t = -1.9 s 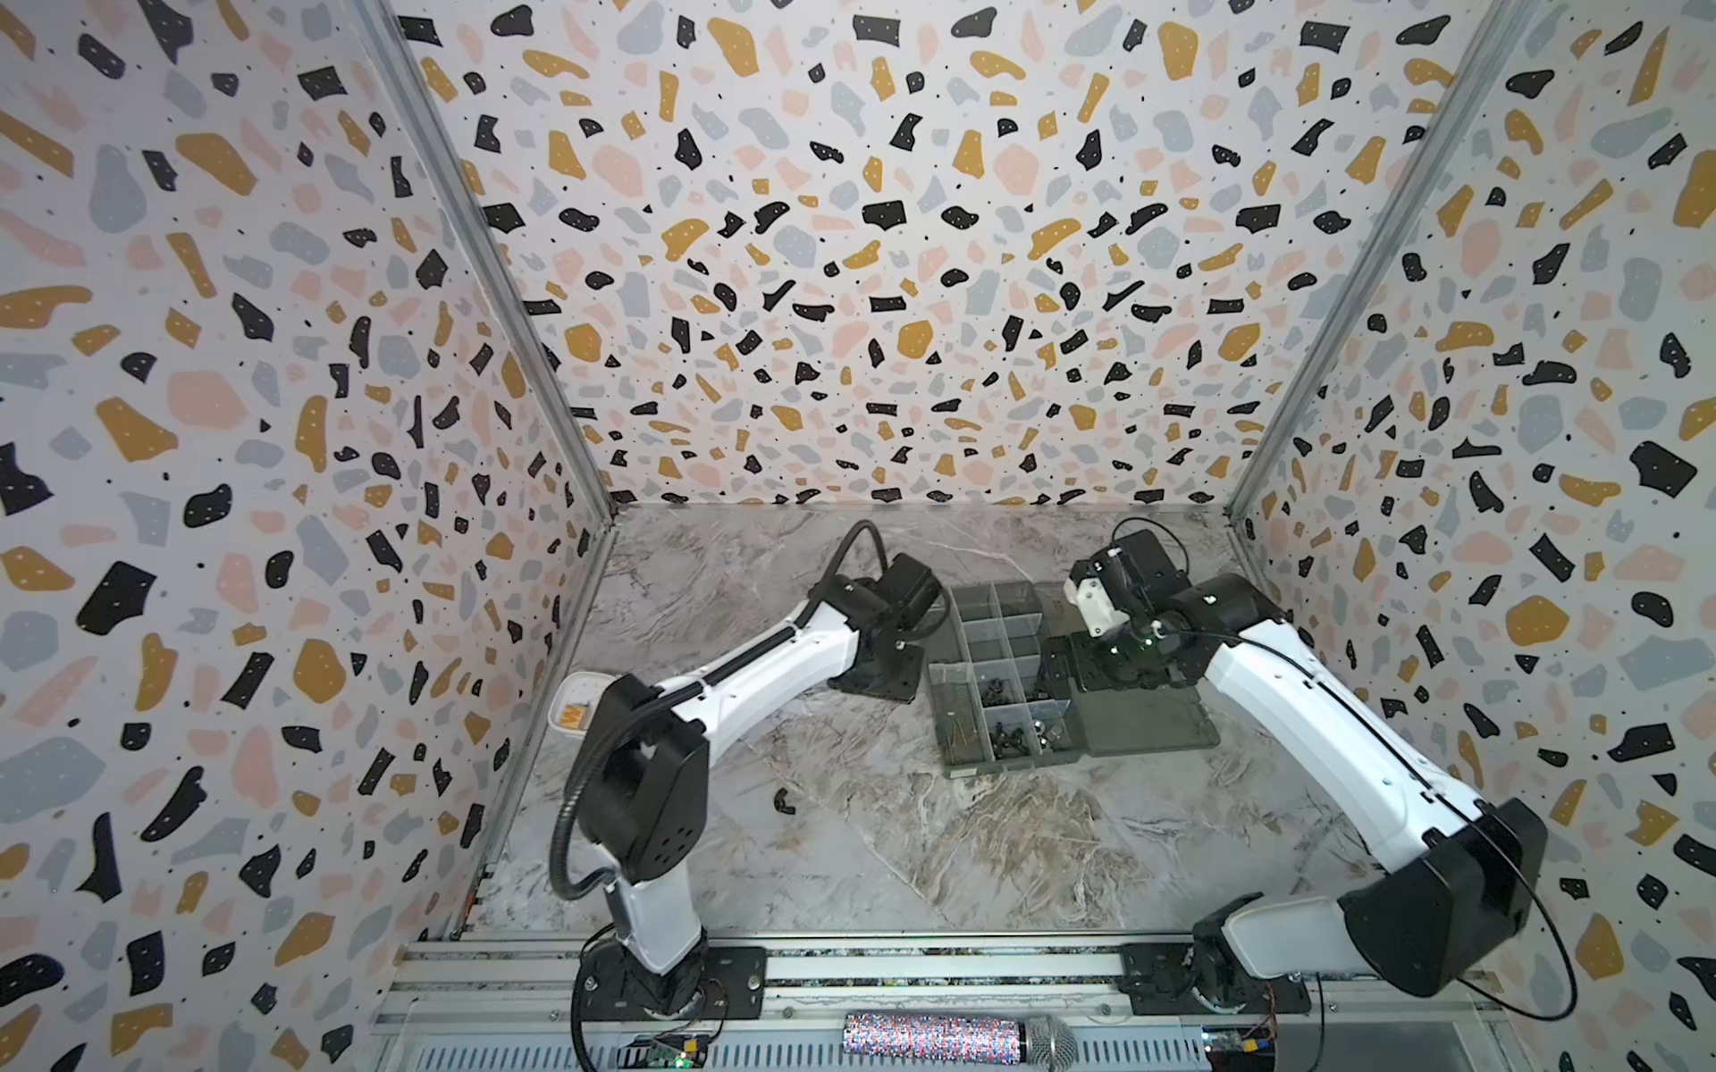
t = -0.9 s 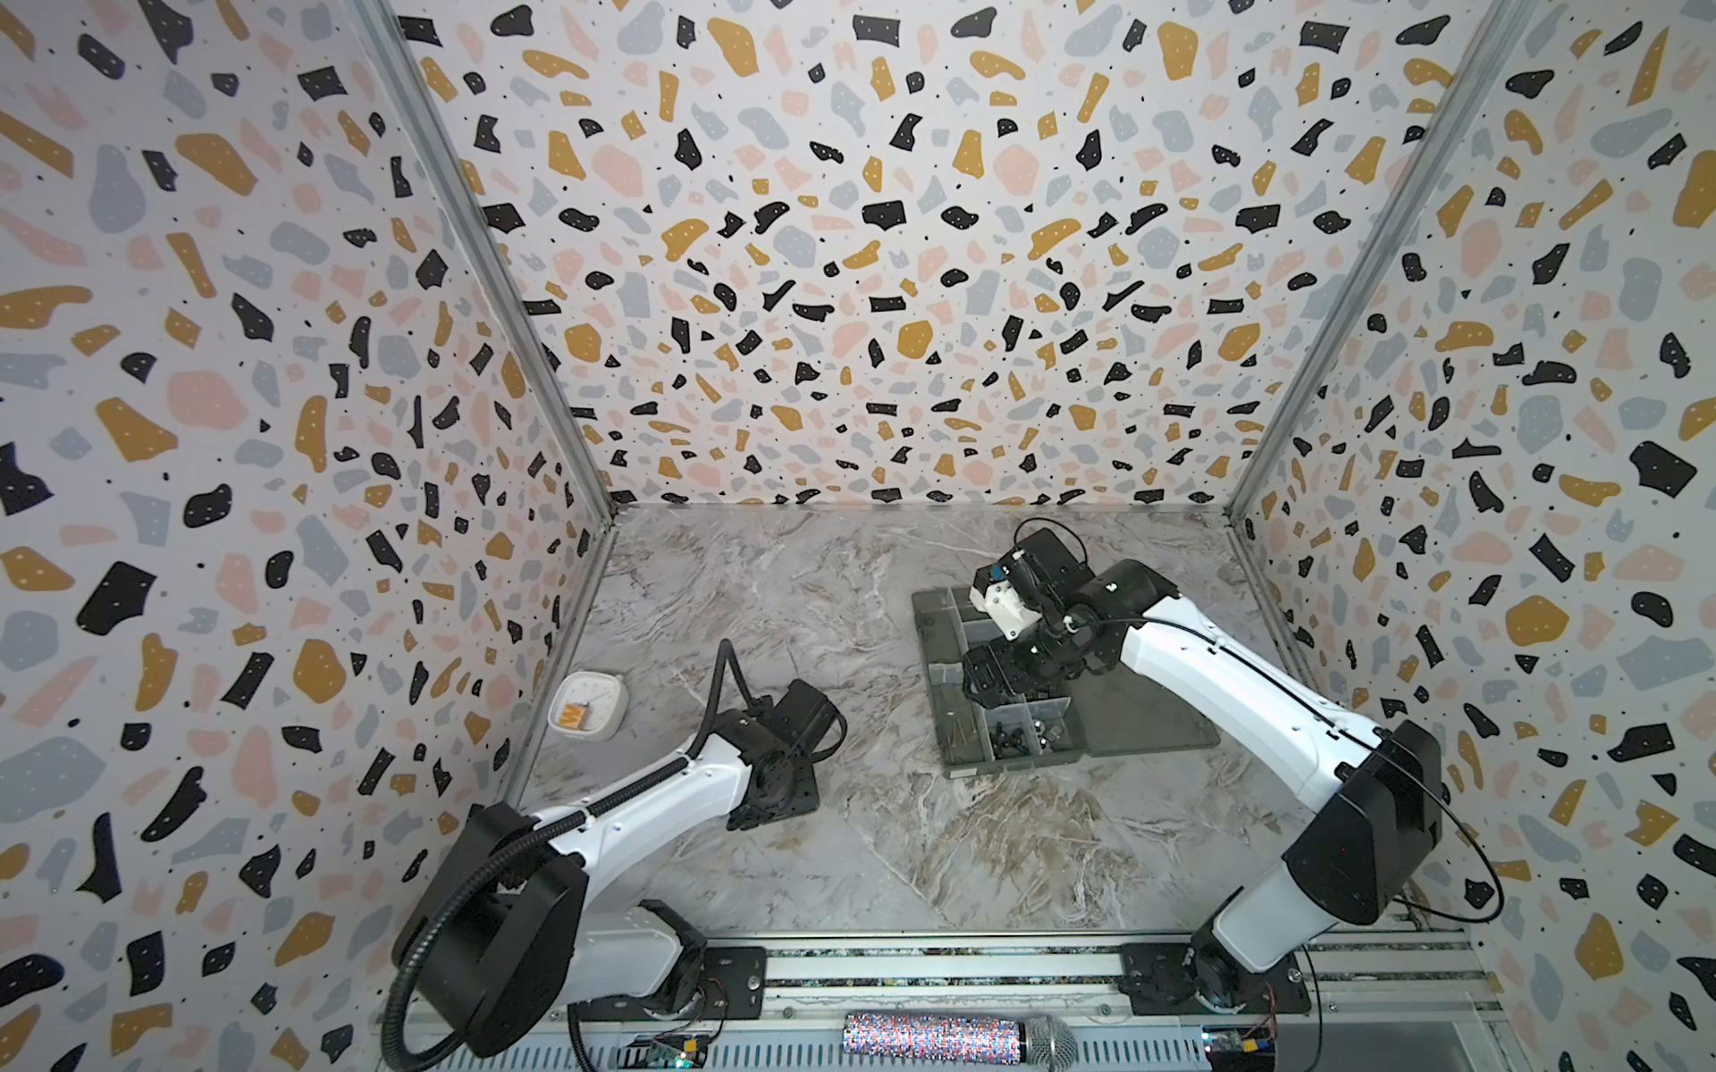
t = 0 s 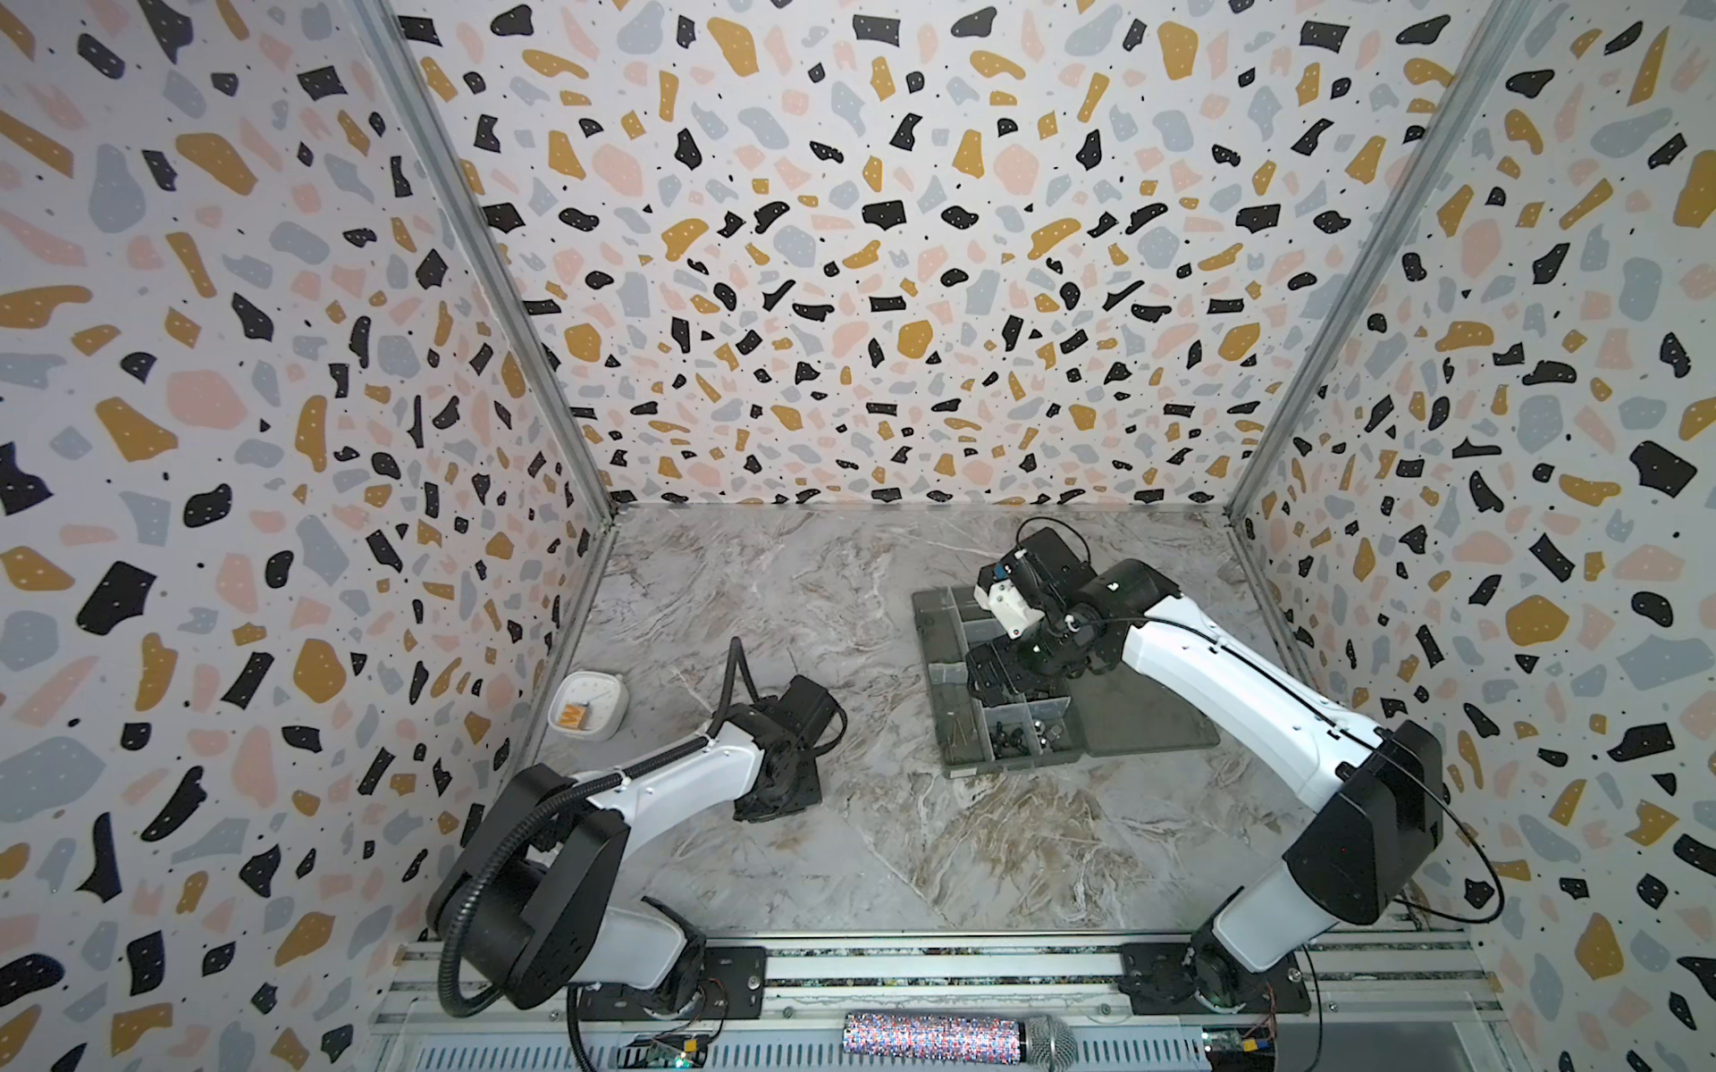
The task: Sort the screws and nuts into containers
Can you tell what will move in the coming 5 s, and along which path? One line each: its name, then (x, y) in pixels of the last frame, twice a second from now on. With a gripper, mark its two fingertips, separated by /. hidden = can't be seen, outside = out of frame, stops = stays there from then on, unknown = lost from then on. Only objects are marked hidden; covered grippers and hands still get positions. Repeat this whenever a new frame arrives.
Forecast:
robot's left gripper: (783, 798)/(793, 795) (793, 795)/(799, 794) (804, 784)/(809, 783) (823, 748)/(827, 747) (871, 686)/(873, 686) (955, 655)/(956, 655) (971, 662)/(971, 662) (1005, 719)/(1006, 719) (1005, 728)/(1005, 728) (998, 727)/(1025, 736) (941, 652)/(981, 660)
robot's right gripper: (970, 691)/(1030, 665) (971, 690)/(1031, 665) (973, 692)/(1033, 667) (988, 690)/(1050, 667) (1029, 690)/(1095, 675) (1073, 703)/(1144, 695) (1090, 717)/(1164, 712) (1092, 727)/(1166, 722) (1098, 733)/(1172, 728) (1101, 735)/(1176, 730) (1099, 717)/(1173, 714)

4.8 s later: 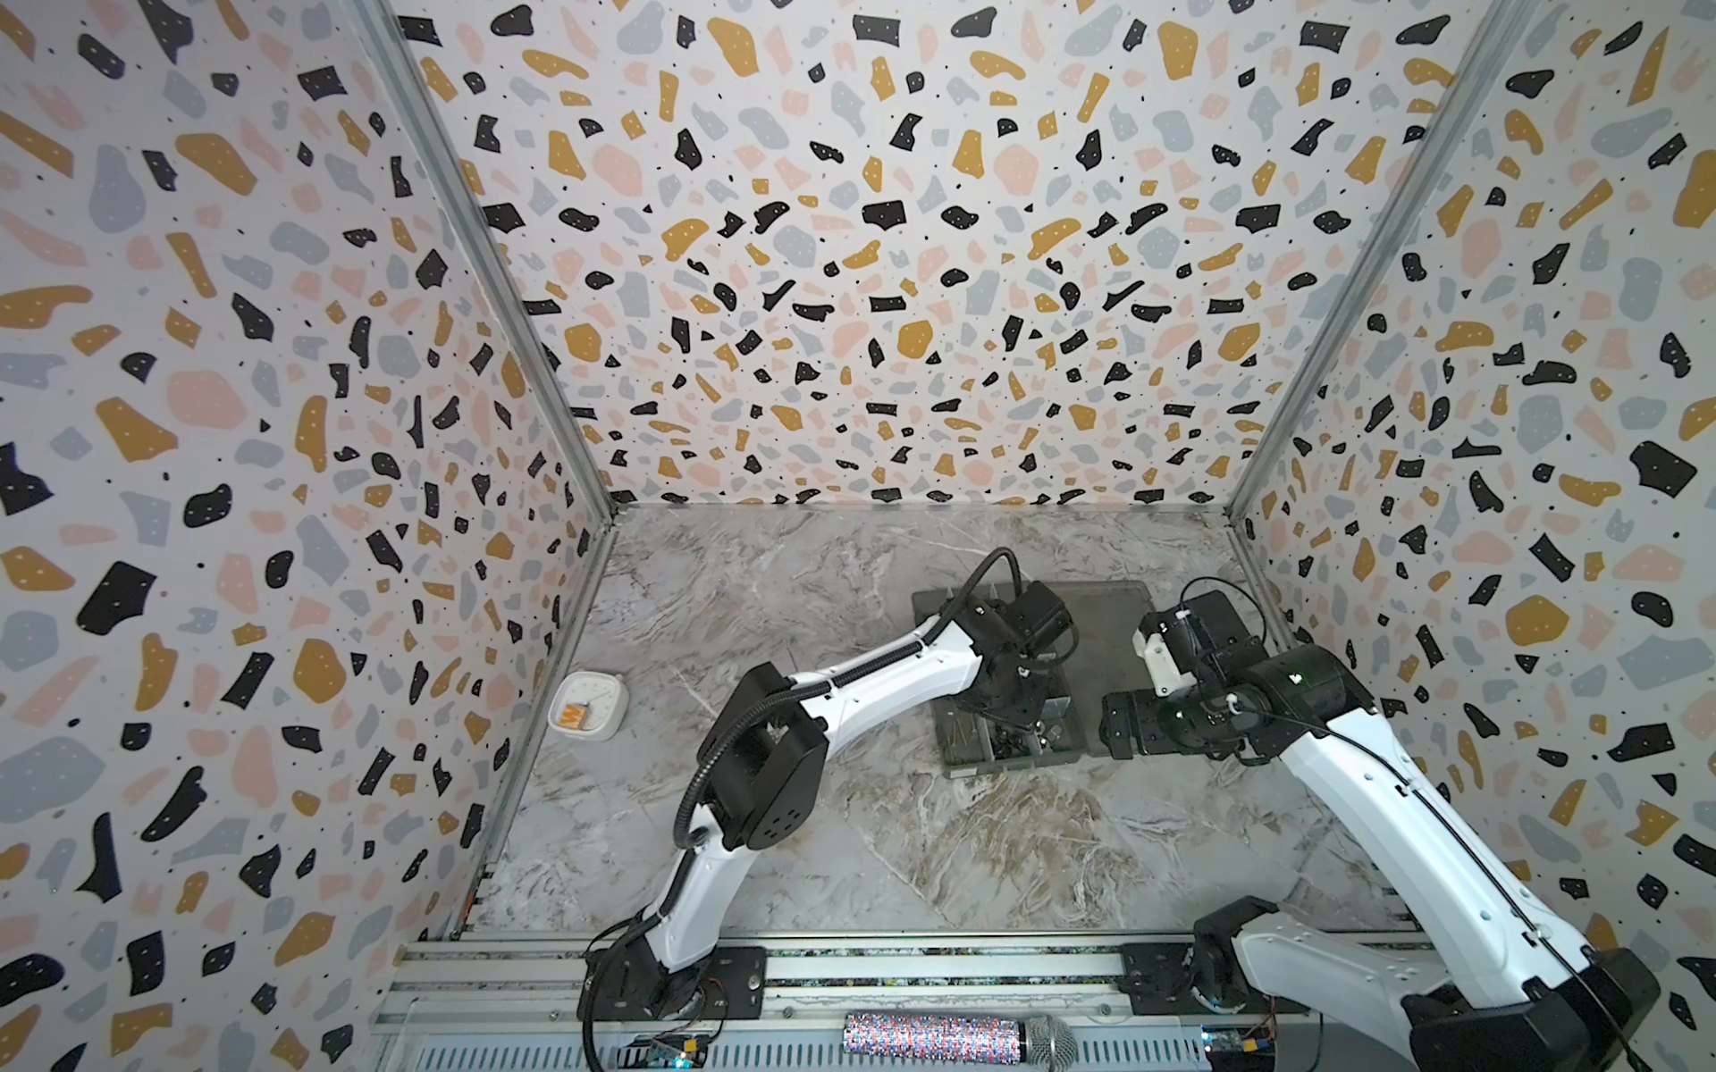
robot's left gripper: (994, 704)/(1030, 716) (795, 636)/(863, 628) (751, 624)/(818, 612) (727, 634)/(794, 622) (709, 636)/(779, 623) (636, 626)/(711, 599) (595, 679)/(667, 645) (590, 691)/(654, 651) (590, 690)/(653, 651) (613, 679)/(679, 649) (621, 679)/(690, 658)
robot's right gripper: (1104, 733)/(1180, 729) (1093, 680)/(1164, 681) (1067, 695)/(1125, 703) (1019, 730)/(1073, 734) (998, 735)/(1057, 735) (1077, 627)/(1144, 627) (1112, 669)/(1181, 668) (1146, 665)/(1216, 676) (1137, 659)/(1205, 667) stops

